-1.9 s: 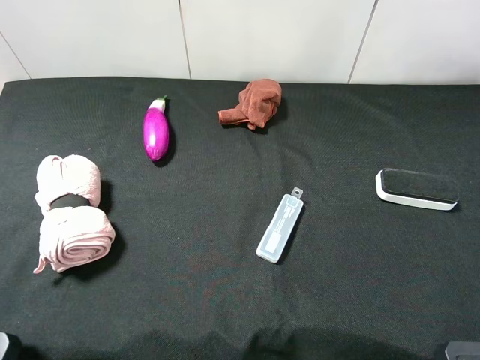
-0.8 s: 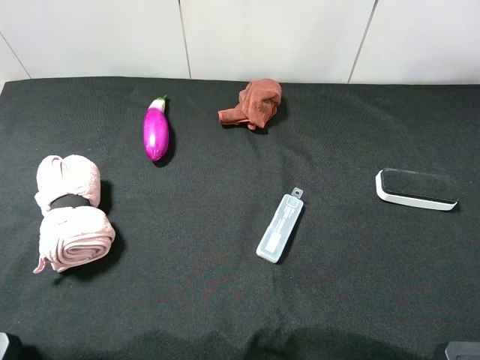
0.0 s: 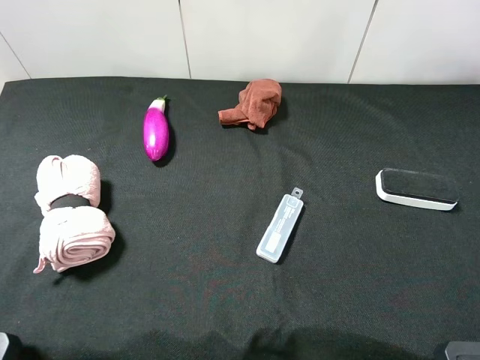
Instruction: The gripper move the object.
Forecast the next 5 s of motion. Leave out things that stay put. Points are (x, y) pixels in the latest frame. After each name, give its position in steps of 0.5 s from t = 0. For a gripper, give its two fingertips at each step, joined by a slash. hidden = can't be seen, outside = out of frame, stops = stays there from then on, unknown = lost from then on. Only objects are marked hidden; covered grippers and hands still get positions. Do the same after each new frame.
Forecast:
black robot gripper: outside outside outside outside (24, 172)/(0, 190) (40, 167)/(0, 183) (88, 177)/(25, 190) (97, 192)/(29, 209) (95, 190)/(28, 211) (94, 189)/(31, 213) (102, 196)/(46, 221)

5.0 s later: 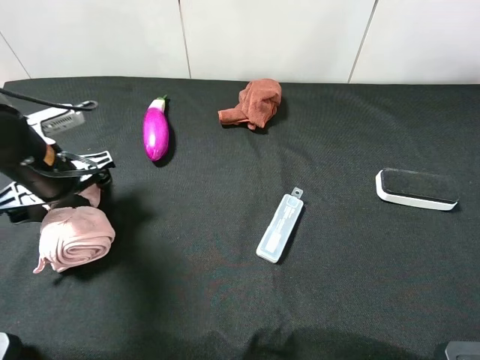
rolled pink towel with black band: (72, 214) (73, 214) (77, 213) (79, 207) (70, 194) (62, 171) (57, 141) (69, 114) (127, 93) (181, 83) (229, 86)
black robot gripper: (102, 196)/(45, 220) (106, 202)/(52, 226) (96, 204)/(60, 221) (93, 199)/(62, 215) (87, 187)/(52, 203) (85, 166)/(43, 178) (91, 138)/(37, 143) (109, 115)/(51, 110) (162, 99)/(113, 89) (210, 92)/(168, 80) (252, 99)/(217, 83)

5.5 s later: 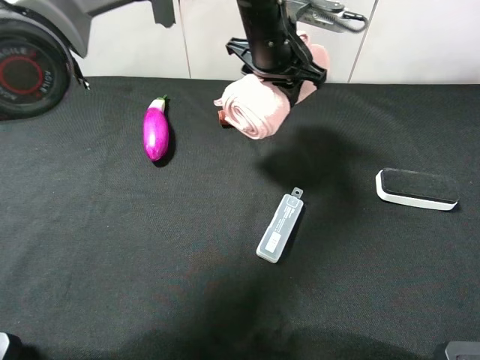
rolled pink towel with black band: (275, 89) (290, 90) (302, 101) (306, 104) (305, 110) (310, 120) stops
black robot gripper: (293, 106)/(263, 86) (306, 106)/(279, 87) (315, 116)/(290, 97) (318, 119)/(293, 99) (316, 124)/(292, 105) (324, 129)/(285, 103) (325, 128)/(286, 102) (325, 117)/(281, 94) (329, 85)/(279, 62) (307, 67)/(253, 40) (273, 58)/(214, 25)

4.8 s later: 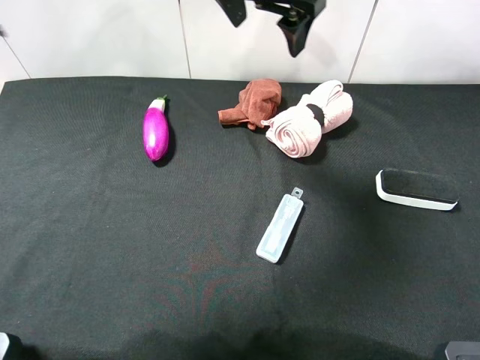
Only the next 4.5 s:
black robot gripper: (294, 57)/(237, 27) (242, 59)/(180, 22) (163, 70)/(69, 27) (85, 80)/(0, 42) (36, 111)/(0, 86) outside outside outside outside outside

